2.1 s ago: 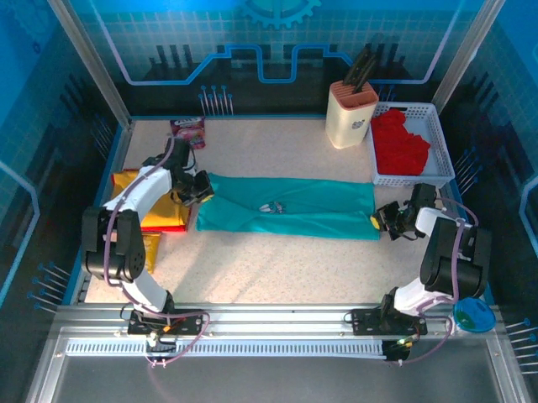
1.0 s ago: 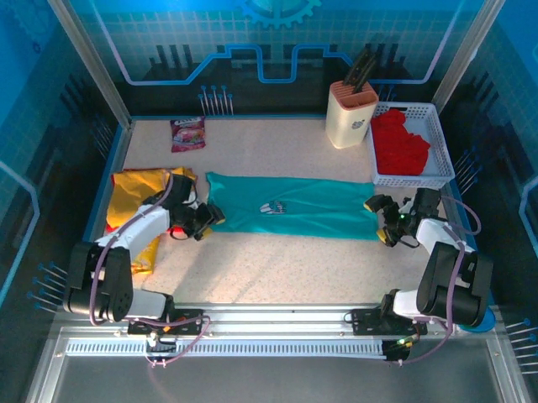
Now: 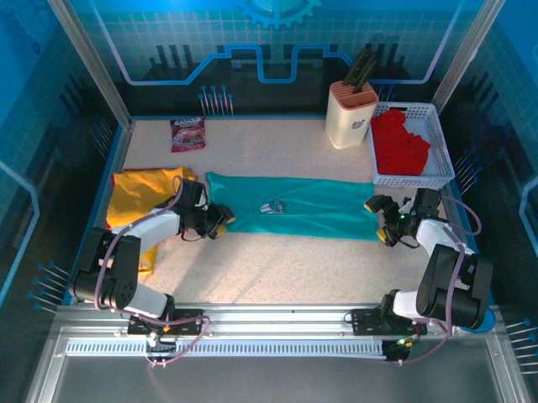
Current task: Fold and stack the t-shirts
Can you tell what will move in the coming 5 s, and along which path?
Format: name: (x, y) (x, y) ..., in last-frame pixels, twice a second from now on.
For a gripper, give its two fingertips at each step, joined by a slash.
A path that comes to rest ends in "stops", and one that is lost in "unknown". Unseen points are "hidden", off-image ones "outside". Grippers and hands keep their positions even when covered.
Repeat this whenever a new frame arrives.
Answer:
teal t-shirt: (288, 207) (288, 207) (288, 207) (288, 206) (288, 206) (288, 206) (289, 205) (293, 201) (294, 206) (285, 228) (285, 228)
robot's left gripper: (226, 228)/(234, 219) (228, 231)/(233, 224) (233, 214)/(233, 213) (235, 193)/(236, 192) (235, 186)/(248, 182) (224, 190)/(239, 185) (227, 209)/(240, 204) (235, 193)/(248, 189) (244, 177)/(256, 174) (264, 172)/(276, 169) (250, 163)/(265, 160)
robot's right gripper: (366, 206)/(376, 230) (366, 207)/(376, 230) (365, 207)/(375, 230) (365, 207)/(375, 230) (365, 208)/(375, 231) (353, 199)/(371, 213) (337, 178)/(349, 183) (327, 201)/(339, 204) (313, 224)/(326, 227) (269, 251)/(284, 256) (270, 178)/(293, 179)

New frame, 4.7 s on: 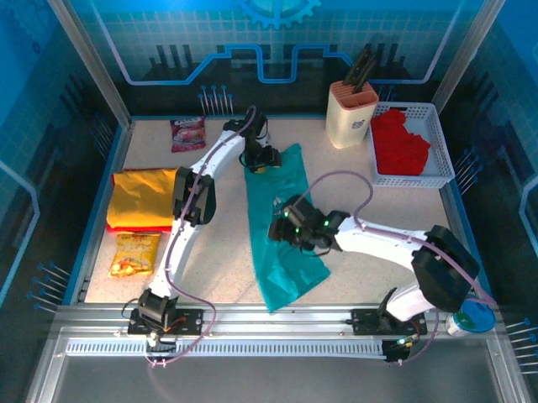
teal t-shirt: (285, 228) (285, 228) (285, 228) (287, 219) (288, 209) stops
robot's left gripper: (264, 170)/(277, 167) (236, 179)/(252, 175) (223, 225)/(238, 220) (234, 242)/(249, 238) (244, 263)/(257, 259) (248, 276)/(261, 272) (251, 280)/(262, 277) (258, 279)/(266, 276) (261, 278)/(265, 276) (264, 276)/(266, 276) (263, 283)/(264, 283)
robot's right gripper: (274, 234)/(294, 239) (266, 178)/(288, 176) (268, 187)/(287, 183) (275, 163)/(295, 164) (272, 161)/(295, 165) (311, 209)/(331, 211) (328, 265)/(343, 268) (320, 265)/(332, 268) (321, 266)/(331, 268) (321, 267)/(325, 268) (325, 276)/(325, 276)

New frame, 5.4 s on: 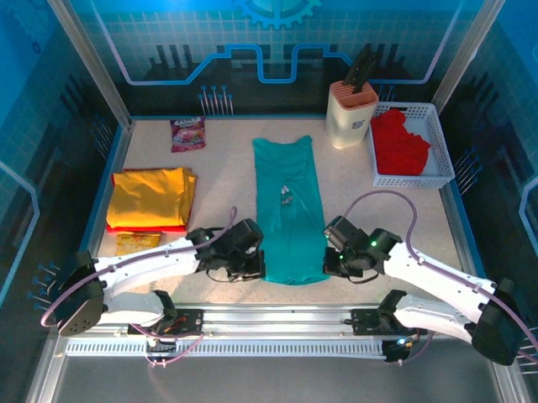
teal t-shirt: (290, 212) (289, 198) (288, 189) stops
robot's left gripper: (262, 275)/(262, 275) (263, 235)/(264, 235) (264, 200)/(264, 199) (263, 191)/(263, 191) (251, 193)/(264, 188) (258, 188)/(270, 183) (267, 202)/(277, 198) (247, 212)/(259, 207) (255, 239)/(264, 235) (255, 240)/(265, 235) (259, 235)/(266, 231)
robot's right gripper: (329, 269)/(330, 269) (318, 227)/(319, 227) (314, 197)/(315, 198) (311, 186)/(312, 186) (303, 183)/(316, 189) (298, 181)/(316, 189) (295, 209)/(308, 218) (301, 213)/(318, 221) (317, 227)/(333, 232) (317, 231)/(332, 236) (316, 230)/(329, 234)

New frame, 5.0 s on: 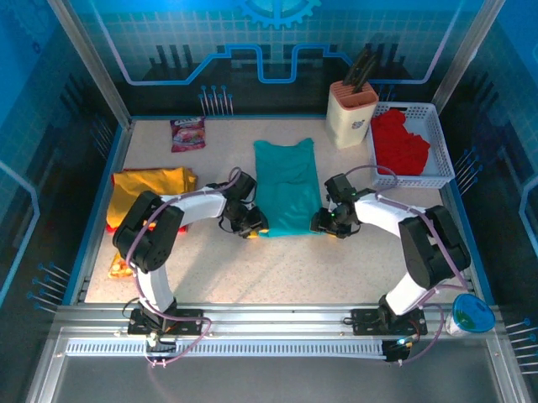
teal t-shirt: (288, 189) (288, 189) (286, 199) (284, 228) (282, 228) (281, 219) (280, 212) (282, 209) (280, 204) (279, 201) (279, 199)
robot's left gripper: (259, 235)/(266, 231) (260, 234)/(264, 232) (260, 241)/(261, 241) (257, 278)/(258, 278) (251, 261)/(253, 260) (249, 229)/(251, 228) (254, 209)/(256, 208) (257, 194)/(258, 193) (256, 186)/(257, 185) (247, 180)/(258, 171) (250, 168)/(260, 159)
robot's right gripper: (315, 230)/(328, 234) (313, 229)/(323, 232) (317, 236)/(318, 236) (323, 272)/(324, 272) (321, 255)/(321, 255) (313, 223)/(313, 223) (308, 203)/(309, 203) (308, 190)/(309, 190) (302, 180)/(302, 180) (287, 167)/(304, 176) (288, 159)/(306, 170)

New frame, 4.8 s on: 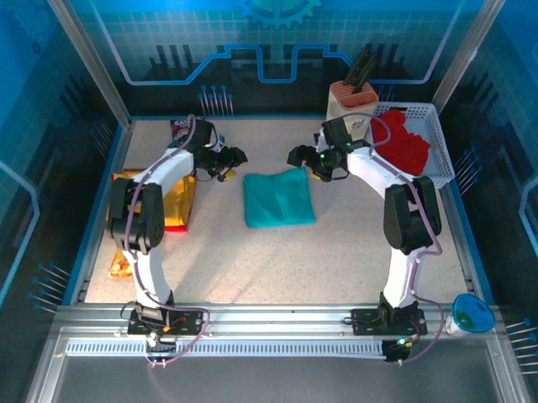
robot's left gripper: (236, 173)/(247, 164) (270, 175)/(277, 168) (259, 181)/(265, 173) (240, 181)/(245, 172) (257, 195)/(265, 188) (256, 221)/(265, 214) (231, 214)/(242, 206) (238, 203)/(252, 198) (246, 206)/(260, 202) (248, 205)/(259, 202) (253, 202)/(259, 200)
robot's right gripper: (290, 164)/(310, 174) (279, 155)/(293, 169) (274, 162)/(285, 176) (275, 163)/(288, 176) (279, 175)/(295, 188) (282, 201)/(298, 213) (290, 198)/(308, 207) (295, 198)/(313, 206) (300, 201)/(318, 210) (303, 203)/(320, 212) (307, 203)/(323, 213)

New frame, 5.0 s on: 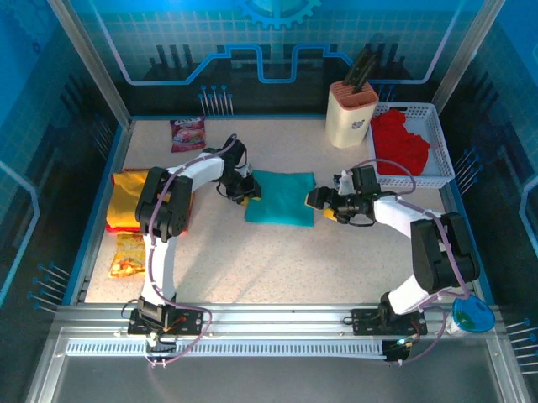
teal t-shirt: (280, 198) (276, 196) (240, 192) (190, 192) (177, 184) (168, 179) (163, 183) (158, 186) (156, 188) stops
robot's left gripper: (253, 202)/(259, 200) (254, 200)/(255, 200) (221, 183)/(222, 183) (179, 178)/(180, 179) (161, 166)/(162, 166) (154, 168)/(155, 168) (143, 173)/(144, 173) (134, 177)/(136, 177) (114, 181)/(148, 178) (150, 170)/(181, 163) (176, 200)/(202, 196)
robot's right gripper: (307, 203)/(323, 213) (313, 202)/(328, 214) (314, 204)/(329, 215) (312, 203)/(328, 215) (312, 199)/(327, 212) (312, 200)/(327, 213) (312, 201)/(327, 214) (311, 201)/(326, 214) (312, 204)/(326, 216) (326, 184)/(349, 193) (346, 205)/(375, 203)

